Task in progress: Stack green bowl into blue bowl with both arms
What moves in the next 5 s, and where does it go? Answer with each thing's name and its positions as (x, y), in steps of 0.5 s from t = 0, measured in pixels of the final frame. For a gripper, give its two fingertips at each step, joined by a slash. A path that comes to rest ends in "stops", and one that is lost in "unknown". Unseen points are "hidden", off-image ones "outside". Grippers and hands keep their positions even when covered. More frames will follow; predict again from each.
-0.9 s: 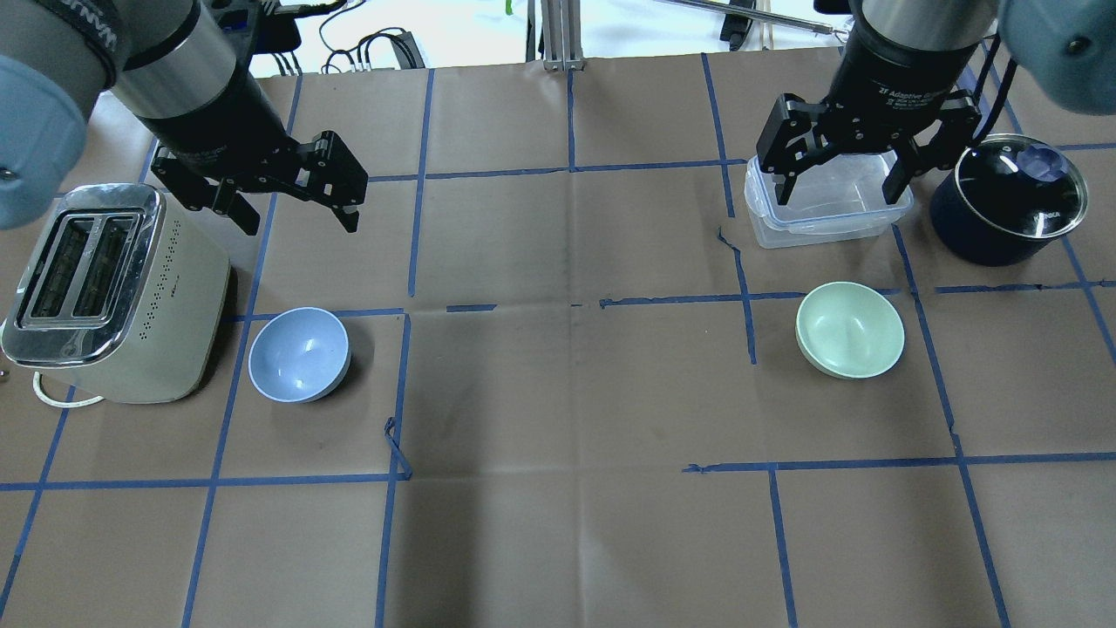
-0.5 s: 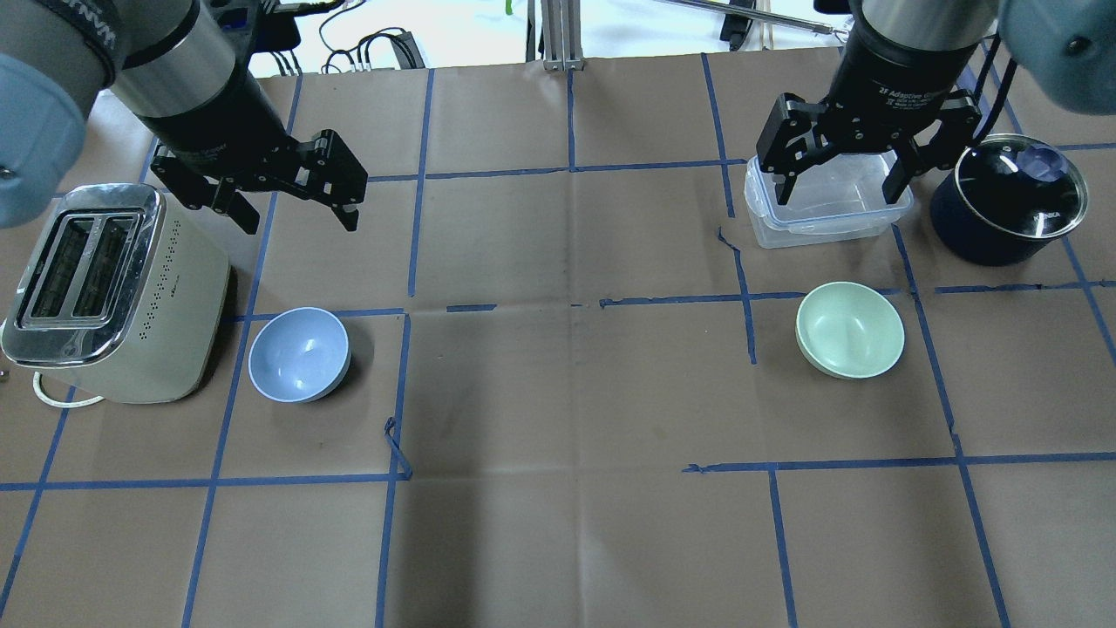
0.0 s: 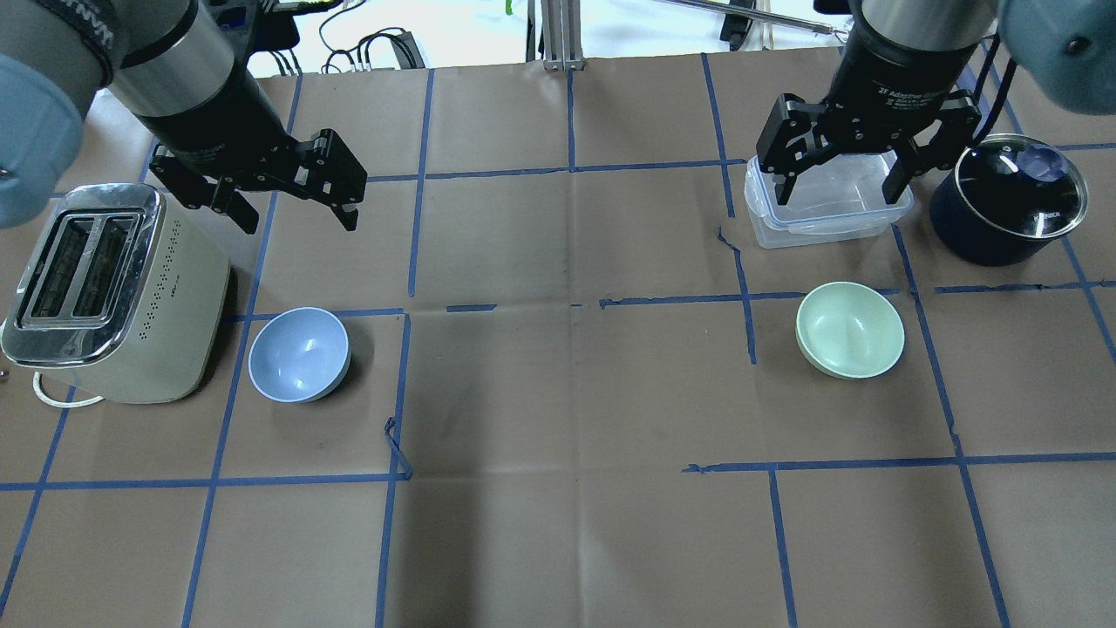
green bowl: (849, 330) (849, 330) (849, 330) (849, 330) (849, 330) (849, 330) (849, 330) (853, 320) (866, 290) (878, 261) (895, 223)
robot's left gripper: (259, 226)/(350, 222) (257, 226)/(349, 221) (256, 225)/(346, 223) (273, 261)/(350, 263) (288, 322)/(355, 325) (309, 348)/(368, 352) (333, 353)/(359, 355) (360, 330)/(363, 330) (488, 282)/(491, 283) (590, 289)/(593, 290) (597, 300)/(608, 303)
robot's right gripper: (786, 200)/(884, 199) (835, 204)/(932, 199) (937, 238)/(1028, 233) (955, 269)/(1039, 264) (910, 301)/(984, 297) (876, 343)/(943, 340) (873, 345)/(938, 342) (892, 344)/(907, 344) (900, 320)/(903, 320) (937, 245)/(941, 245) (955, 213)/(958, 213)

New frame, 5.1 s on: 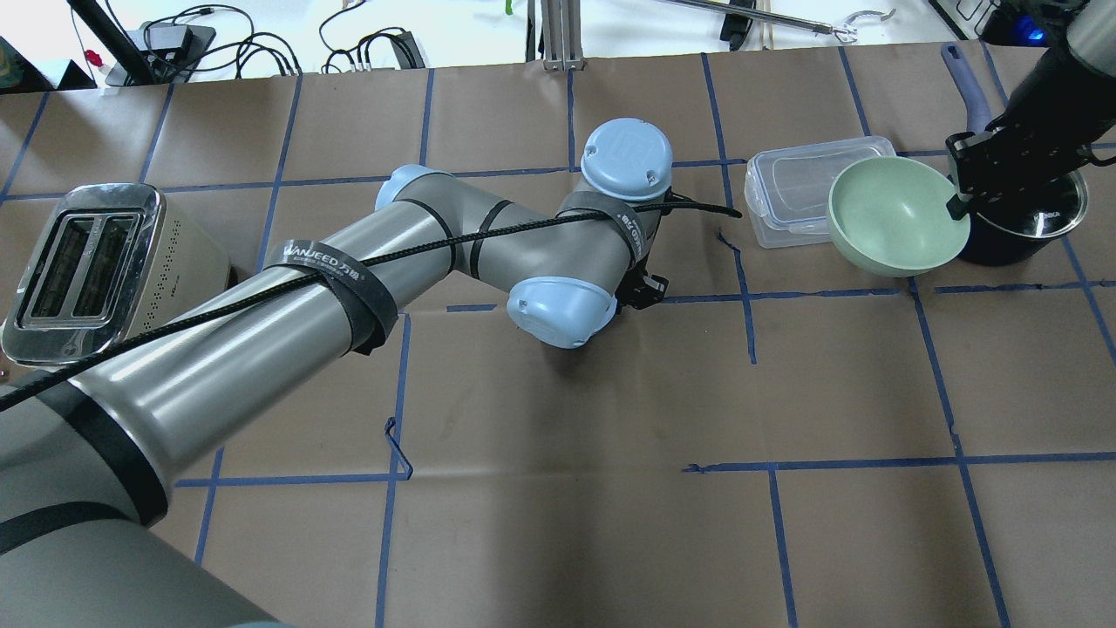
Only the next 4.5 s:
green bowl: (898, 216) (883, 215) (773, 205) (653, 208) (577, 239) (564, 259) (567, 279) stops
robot's left gripper: (593, 295)/(611, 301) (517, 248)/(587, 263) (371, 220)/(456, 223) (278, 222)/(370, 214) (268, 225)/(360, 220) (274, 204)/(364, 202) (274, 184)/(363, 183) stops
robot's right gripper: (955, 213)/(958, 213) (942, 214)/(945, 214) (822, 208)/(825, 208) (661, 216)/(664, 217) (613, 248)/(616, 248) (616, 272)/(618, 273) (614, 274)/(622, 276) (611, 221)/(663, 235) (680, 178)/(764, 191) (746, 204)/(842, 208)

